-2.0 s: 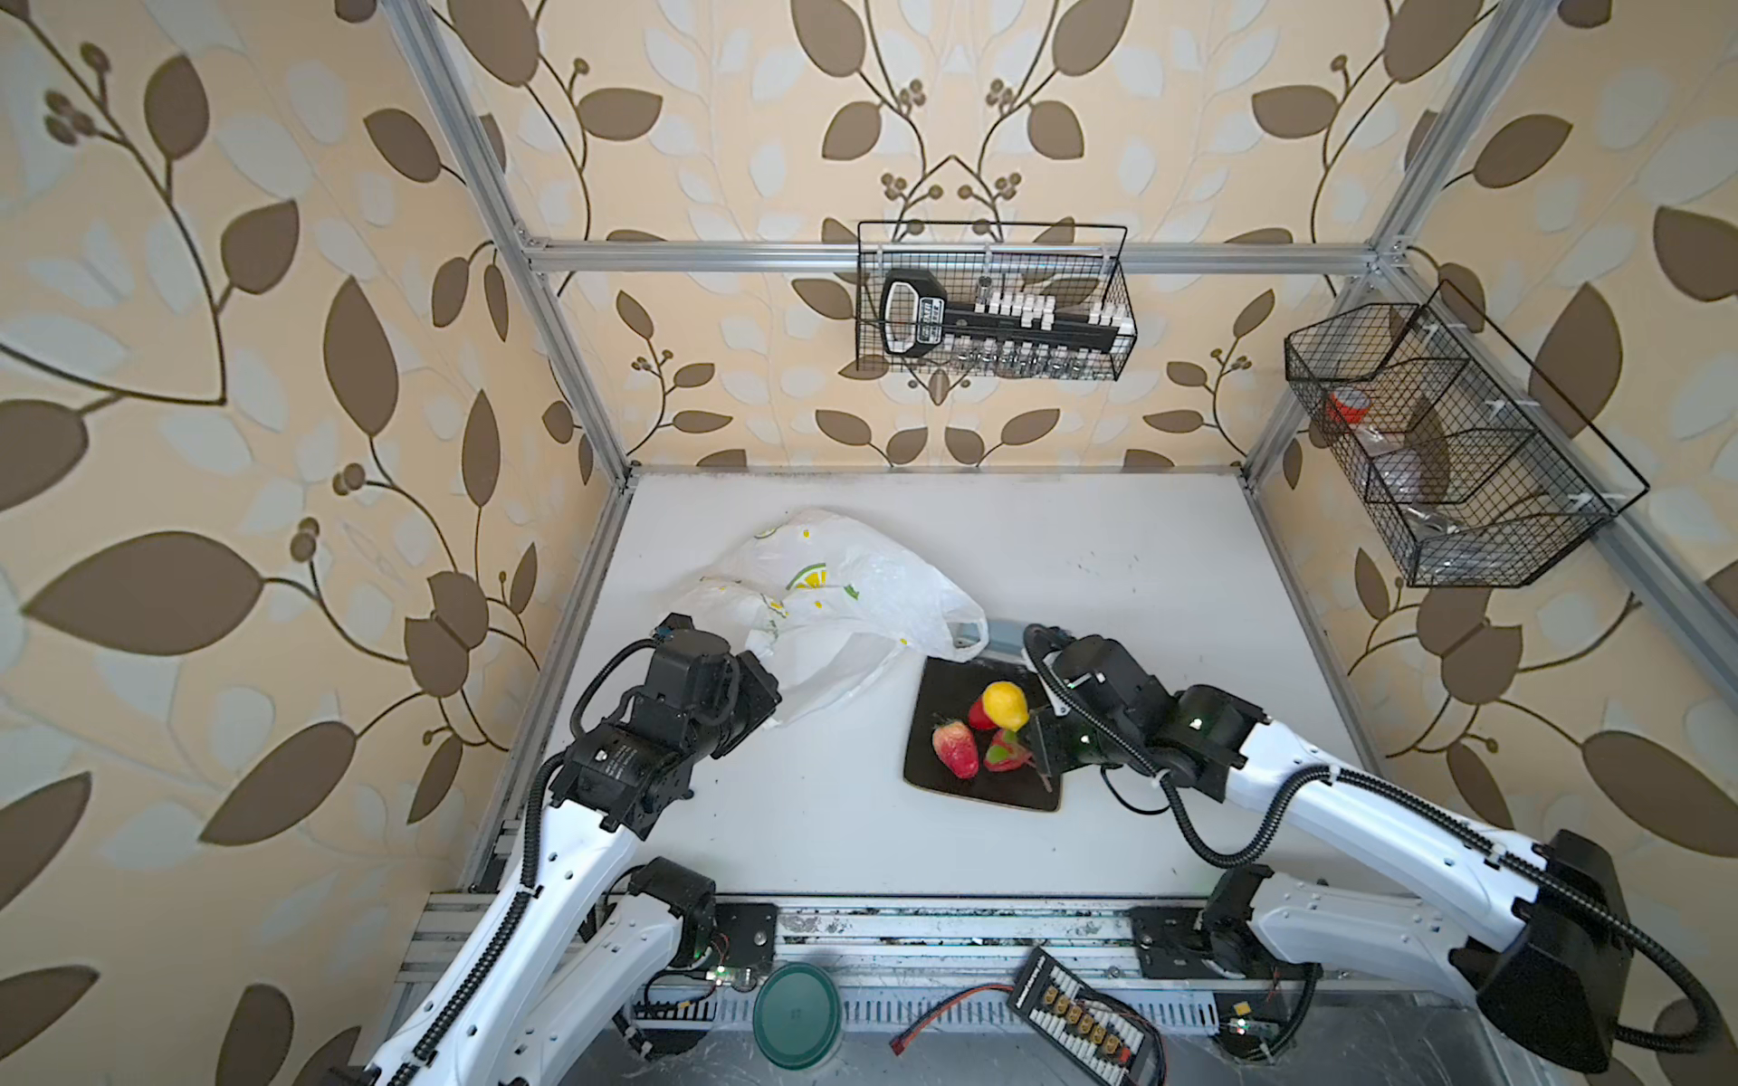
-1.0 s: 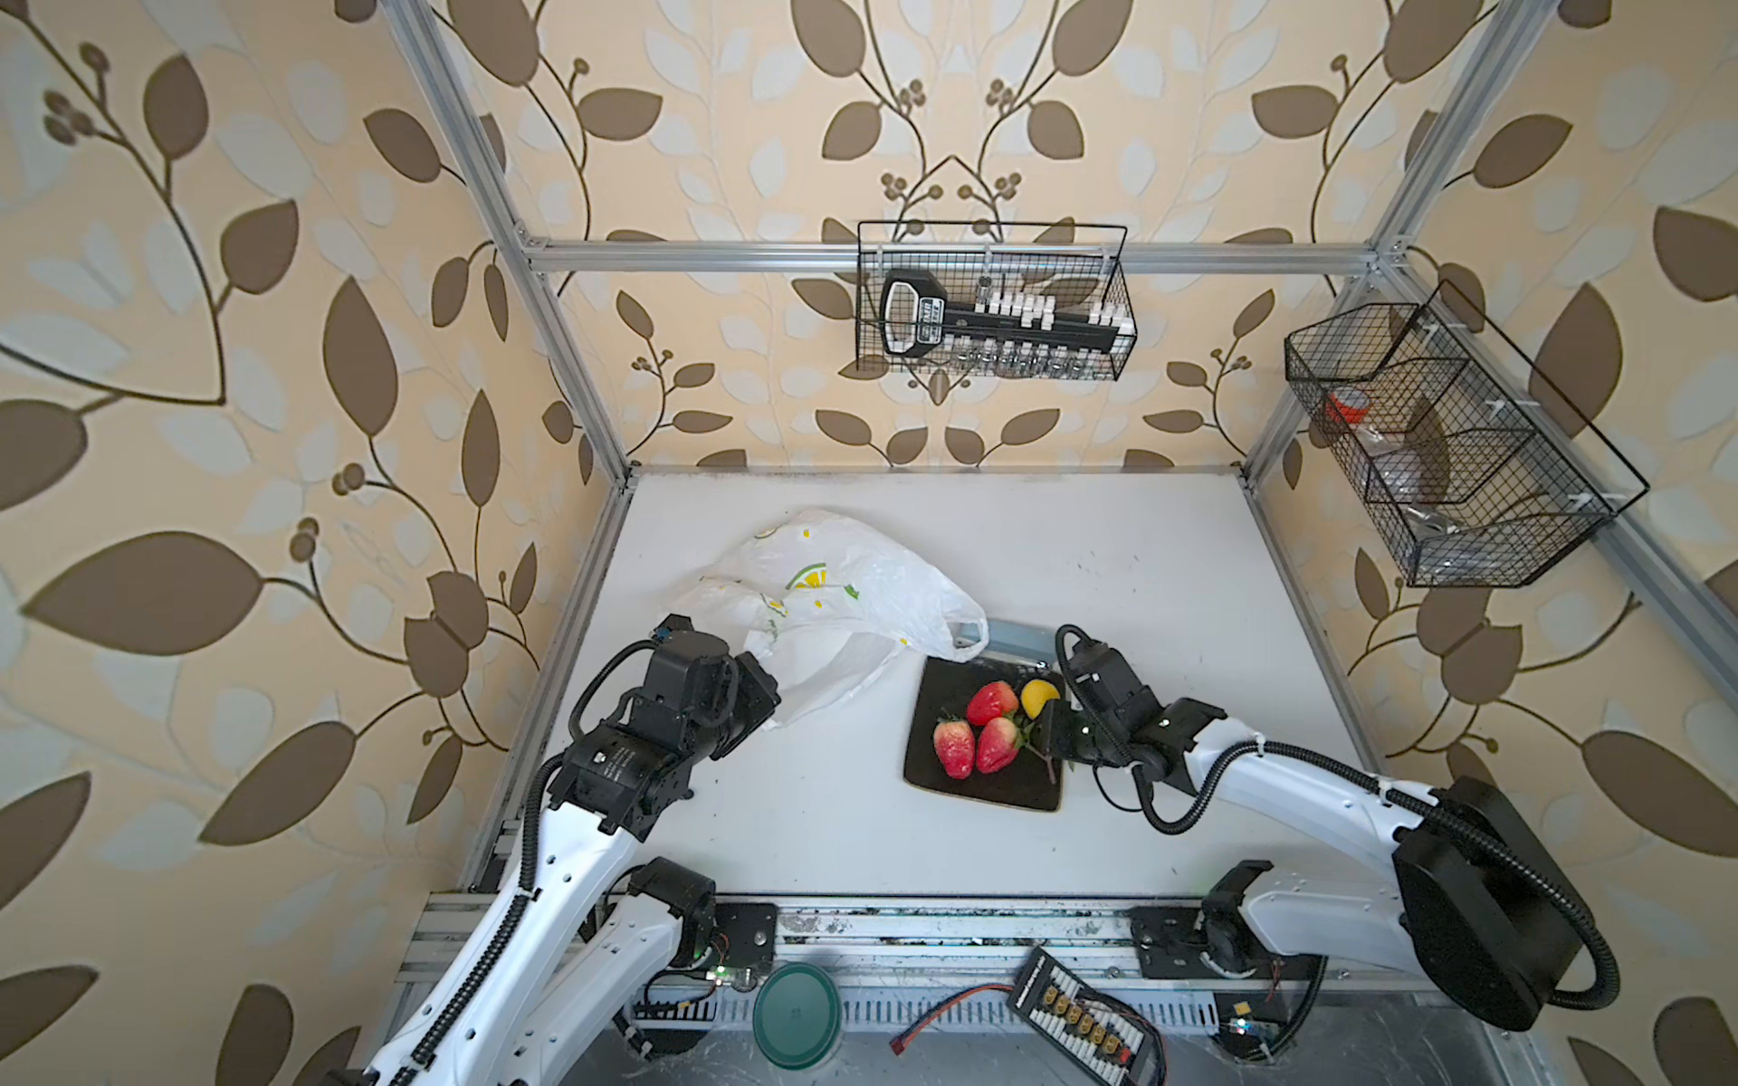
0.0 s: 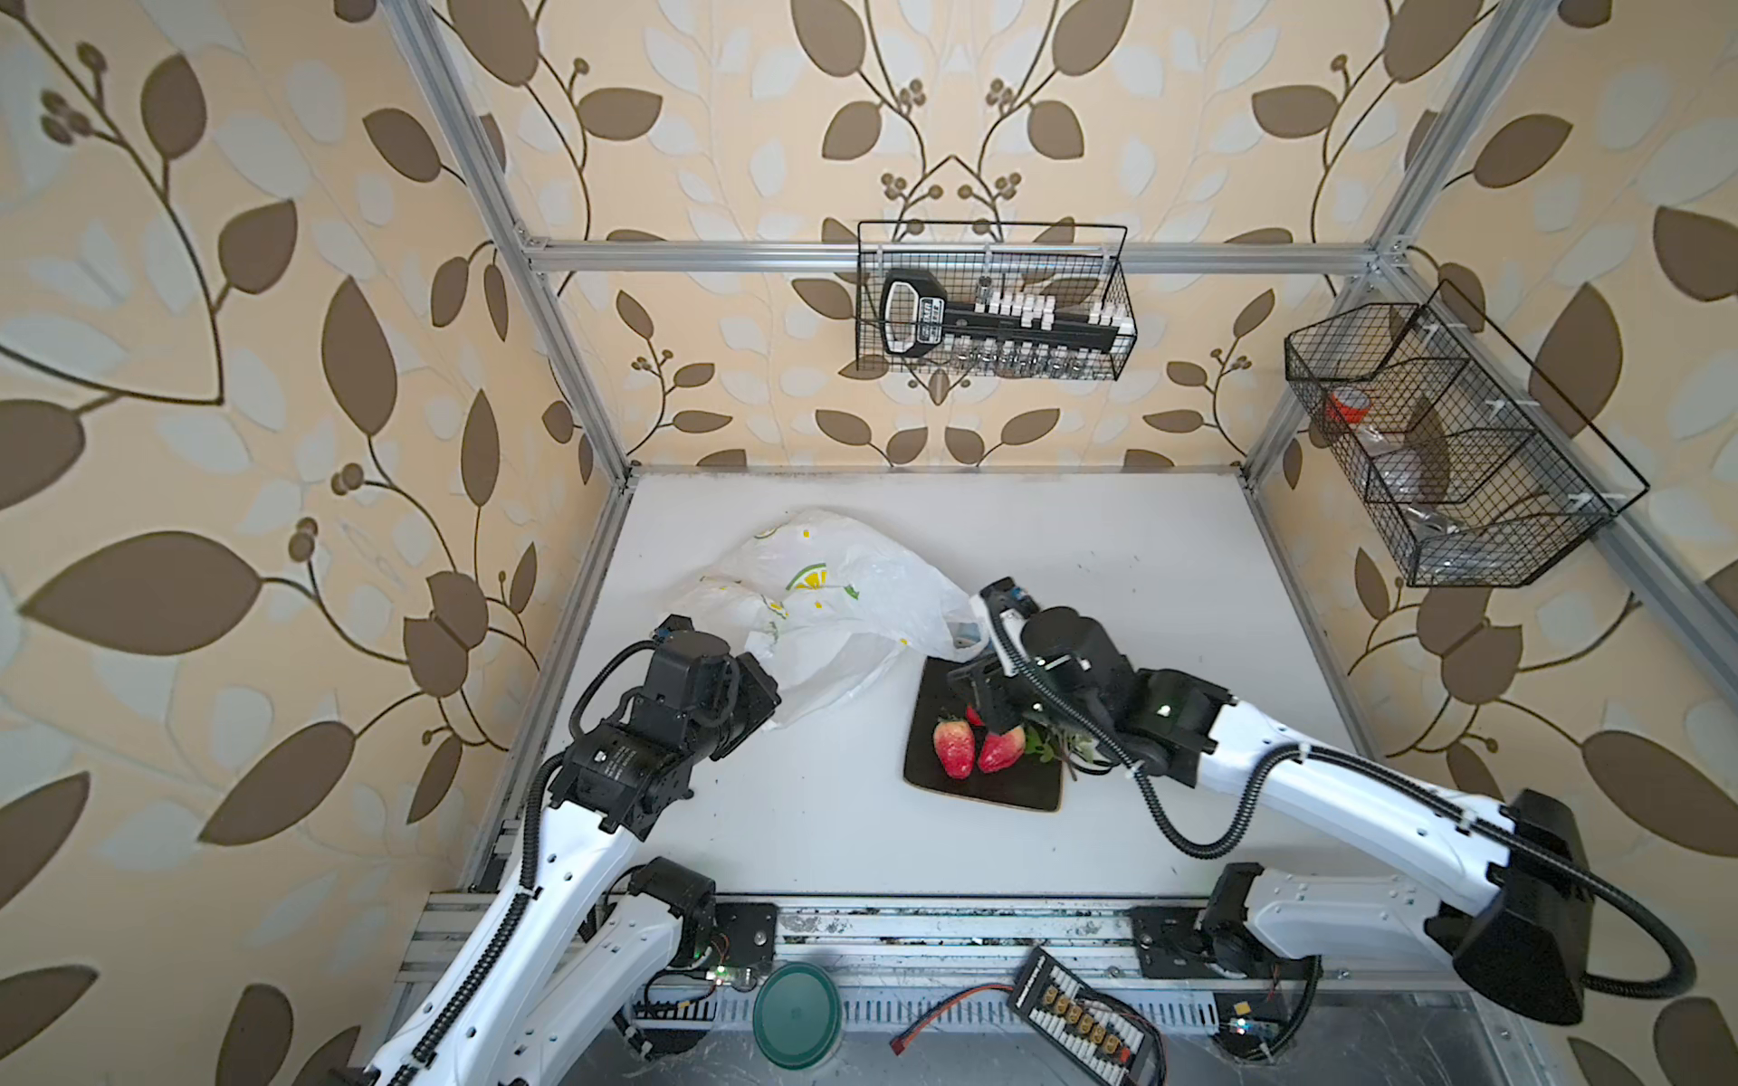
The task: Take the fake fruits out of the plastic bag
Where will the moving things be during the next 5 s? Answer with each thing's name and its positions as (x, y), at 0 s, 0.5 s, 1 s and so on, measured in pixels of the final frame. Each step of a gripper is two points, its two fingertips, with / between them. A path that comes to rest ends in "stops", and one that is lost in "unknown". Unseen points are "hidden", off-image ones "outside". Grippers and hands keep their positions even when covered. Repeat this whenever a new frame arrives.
white plastic bag with lemon print: (820, 614) (820, 614) (817, 611) (789, 621) (790, 628) (790, 635) (790, 633) (795, 625) (801, 622) stops
robot's left gripper: (772, 683)/(773, 682) (766, 694)/(768, 693) (764, 702)/(765, 701) (736, 716)/(737, 715) (694, 736)/(751, 685) (601, 696)/(656, 629) (638, 686)/(657, 621) (671, 618)/(672, 616) (697, 581)/(698, 580) (707, 620)/(707, 619) (714, 642)/(715, 641)
robot's right gripper: (951, 680)/(974, 668) (825, 688)/(842, 681) (758, 655)/(782, 652) (730, 612)/(765, 621) (731, 630)/(765, 635) (745, 640)/(780, 641) (748, 643)/(783, 641) (754, 648)/(789, 642) (792, 638)/(831, 629) (810, 633)/(853, 627) (812, 606)/(857, 608)

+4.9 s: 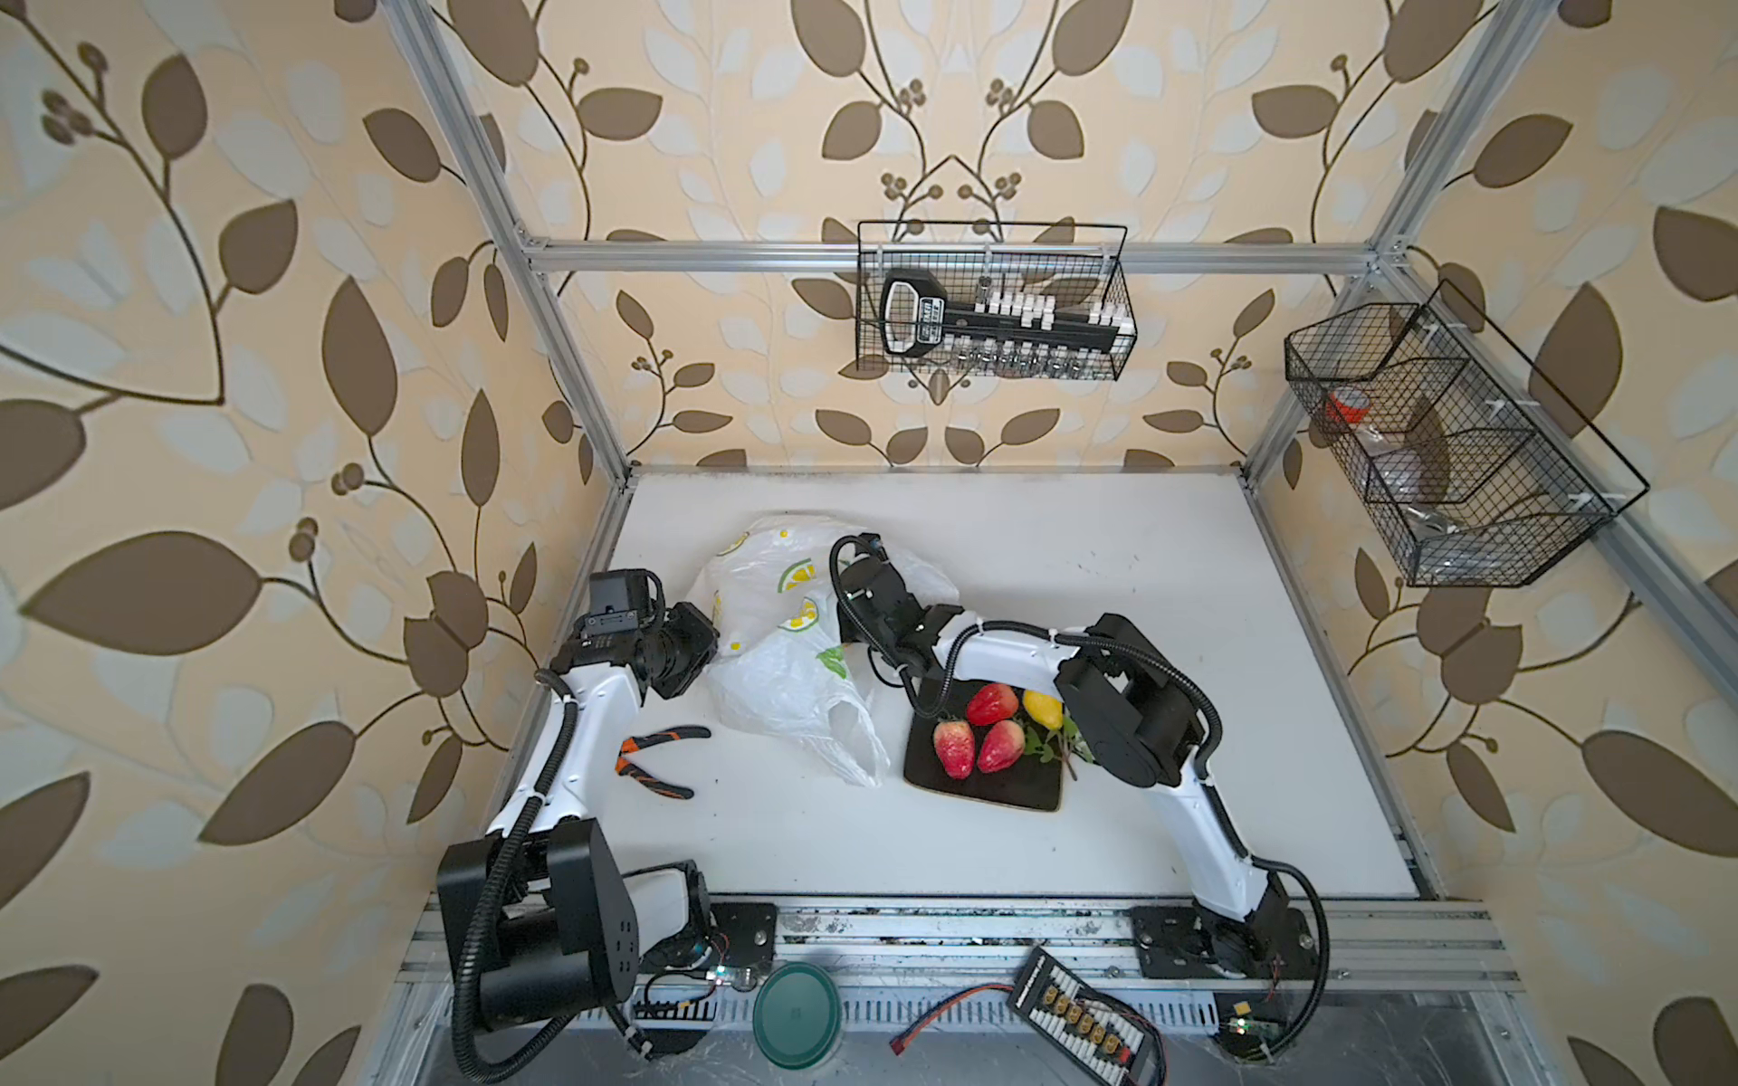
fake orange: hidden hidden hidden (850, 624) (904, 654) (953, 681) (948, 687) (946, 693) hidden hidden (975, 665)
robot's right gripper: (810, 605)/(856, 606) (808, 604)/(843, 603) (827, 614)/(845, 611) (840, 638)/(856, 635) (908, 680)/(924, 672) (959, 706)/(976, 698) (956, 715)/(989, 702) (895, 670)/(922, 661) (802, 649)/(833, 647) (754, 632)/(798, 629) (767, 622)/(794, 621)

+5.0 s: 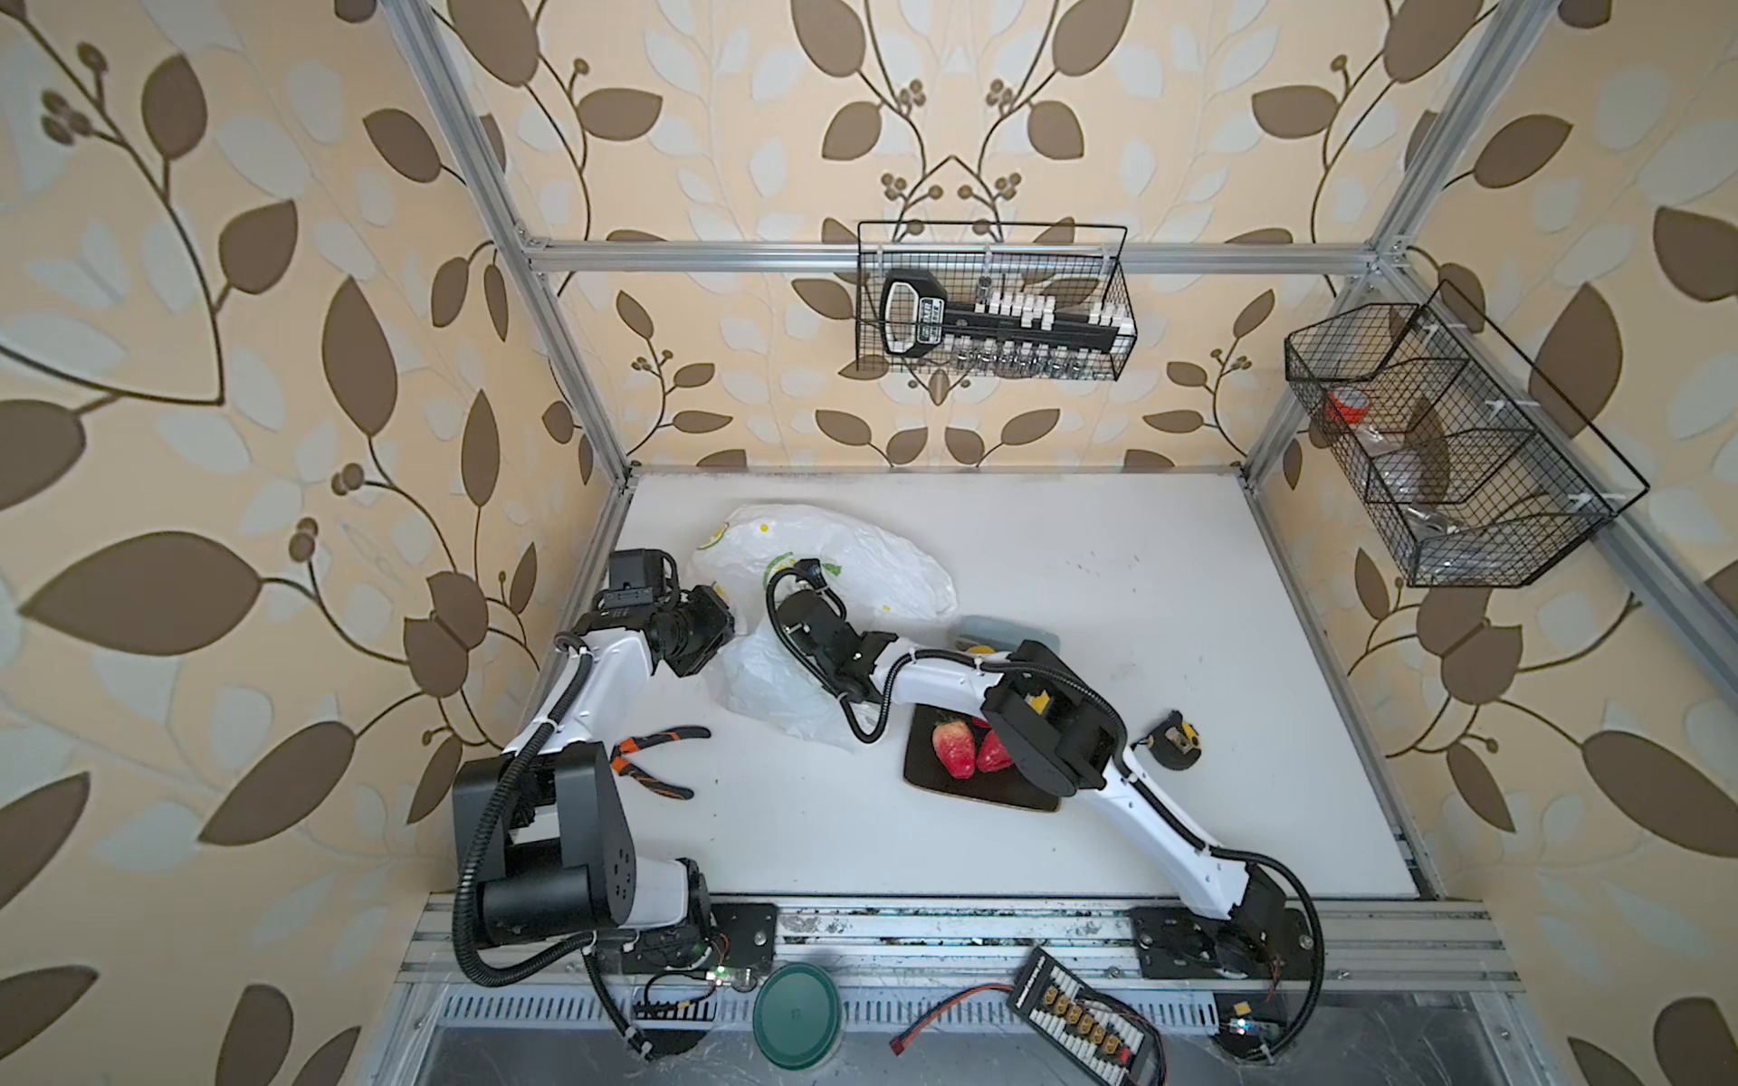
small pink peach: hidden hidden (847, 641) (908, 658) (947, 683) (961, 706) (960, 707) (959, 709) (959, 709) (959, 709) hidden
robot's left gripper: (735, 626)/(736, 625) (729, 625)/(730, 624) (704, 597)/(713, 589) (688, 599)/(708, 579) (725, 621)/(763, 596) (762, 698)/(813, 682) (814, 714)/(873, 714) (834, 717)/(890, 722) (851, 722)/(873, 725) (848, 677)/(850, 677) (829, 657)/(831, 657)
robot's right gripper: (770, 623)/(794, 621) (812, 640)/(827, 638) (844, 650)/(857, 649) (894, 667)/(908, 664) (963, 716)/(981, 712) (961, 727)/(989, 721) (968, 693)/(1001, 687) (982, 693)/(1017, 689) (988, 685)/(1022, 682) (953, 663)/(985, 662) (839, 624)/(863, 621)

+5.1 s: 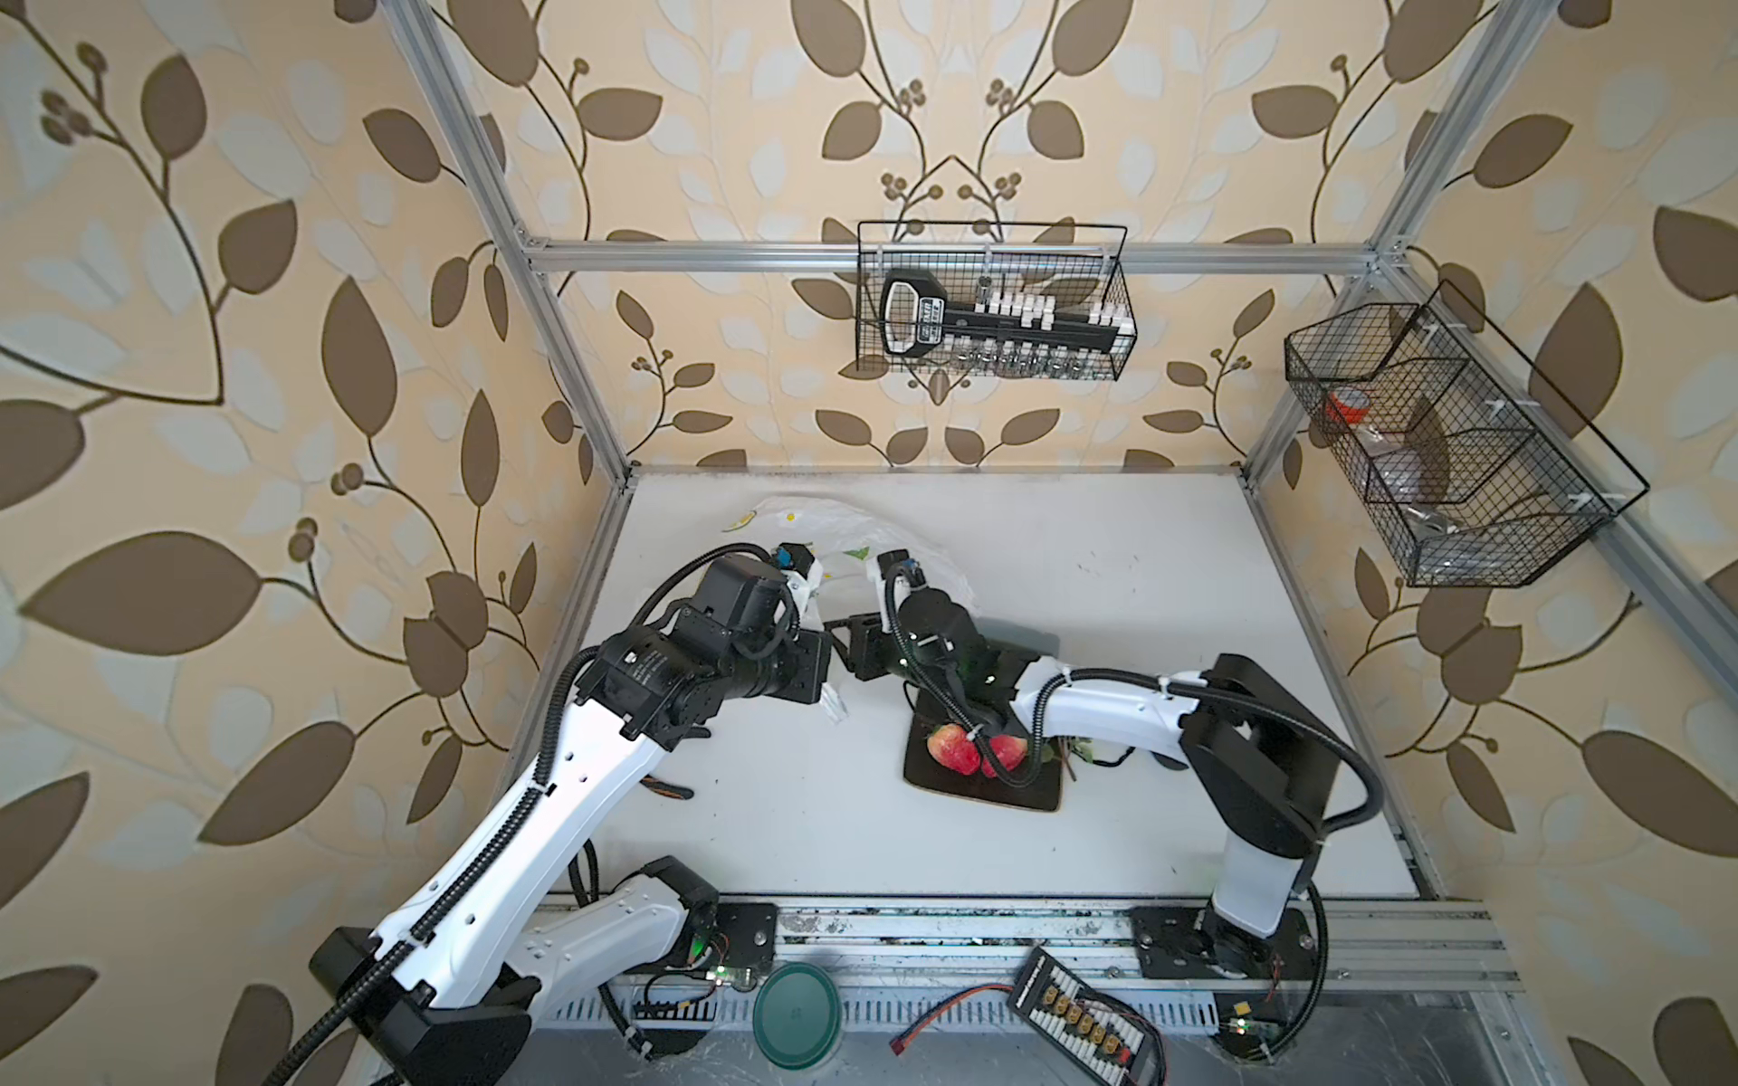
red apple-like fruit: hidden hidden hidden hidden hidden hidden (809, 641) (867, 680) (966, 717) stops
robot's left gripper: (825, 656)/(827, 657) (802, 670)/(804, 670) (809, 683)/(810, 684) (844, 690)/(845, 691) (846, 685)/(847, 685) (776, 695)/(778, 695) (767, 688)/(769, 688) (773, 659)/(775, 658) (776, 663)/(777, 662) (785, 672)/(787, 671) (783, 690)/(832, 674)
robot's right gripper: (825, 628)/(848, 623) (788, 659)/(804, 638) (752, 615)/(790, 601) (747, 591)/(795, 599) (765, 592)/(785, 599) (794, 607)/(813, 611) (799, 623)/(817, 625) (852, 663)/(869, 653) (957, 706)/(978, 698) (960, 702)/(1001, 692) (1014, 657)/(1062, 653)

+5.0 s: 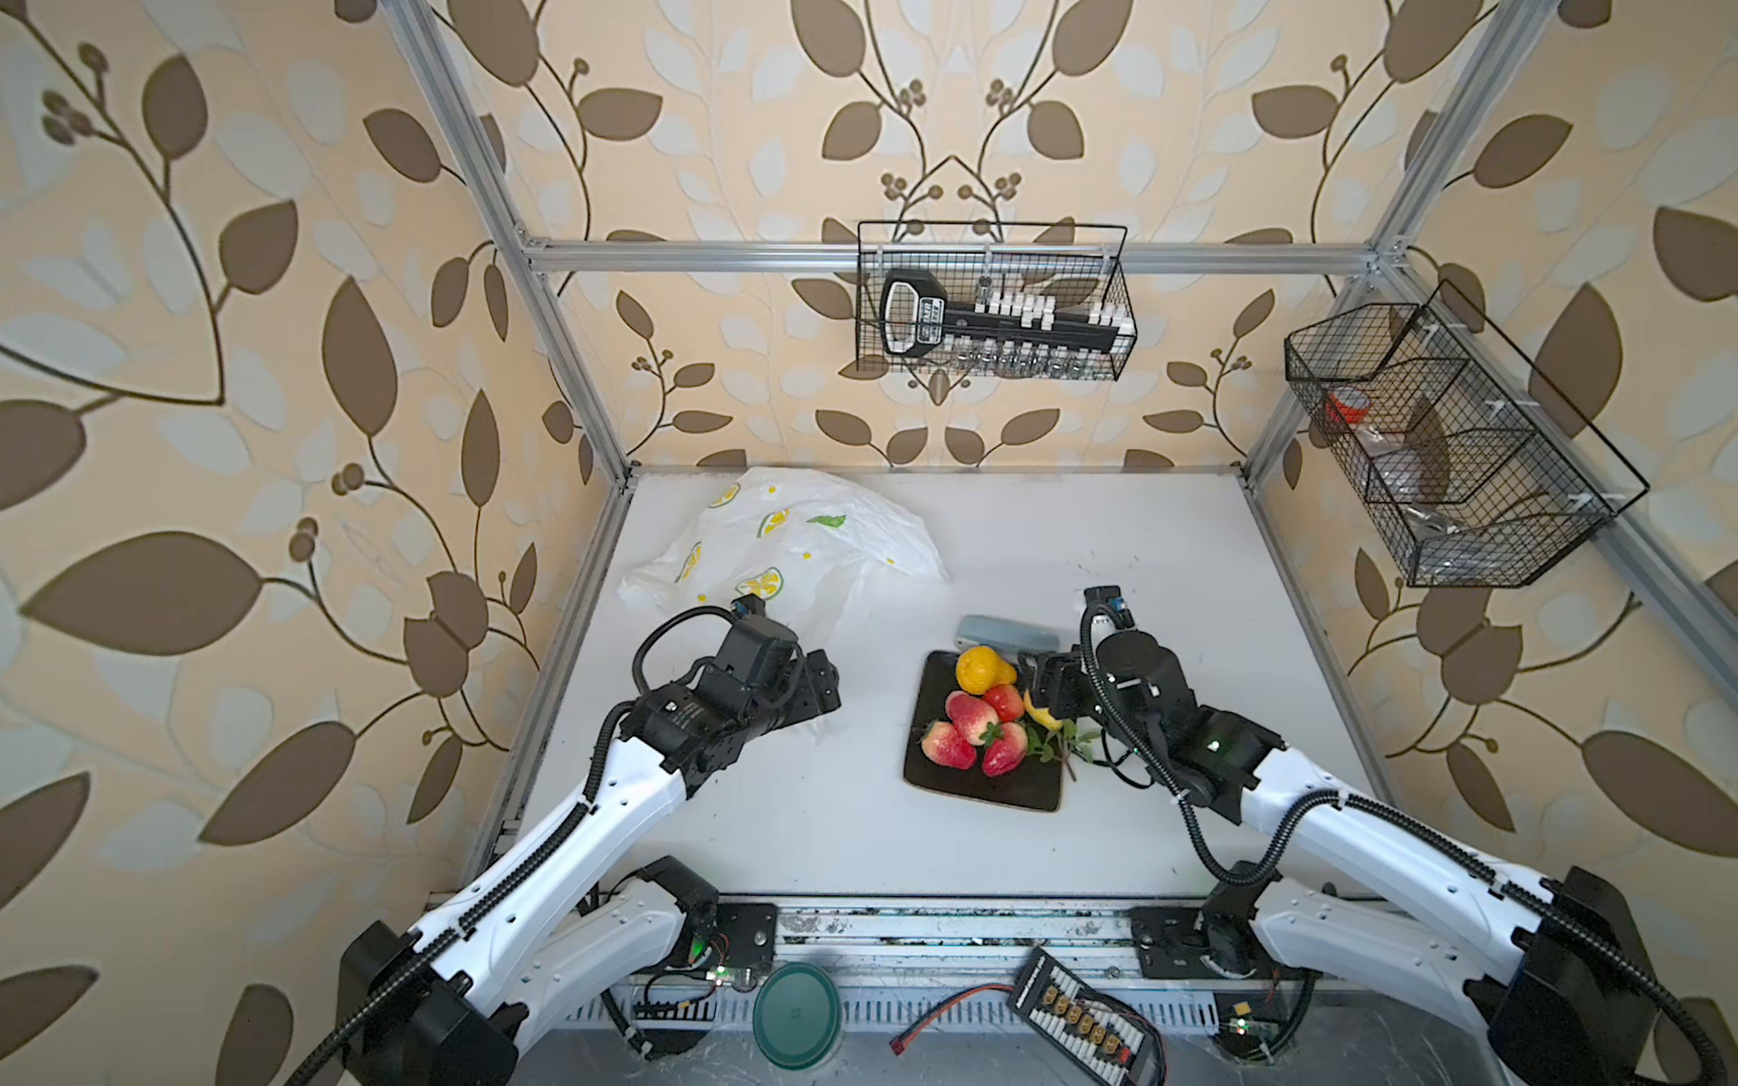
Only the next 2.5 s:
robot's left gripper: (774, 693)/(833, 673) (648, 647)/(732, 616) (613, 644)/(687, 610) (661, 661)/(730, 643) (691, 652)/(755, 642) (688, 641)/(753, 630)
robot's right gripper: (1020, 657)/(1069, 652) (1086, 627)/(1143, 630) (1183, 623)/(1242, 645) (1153, 620)/(1215, 632) stops

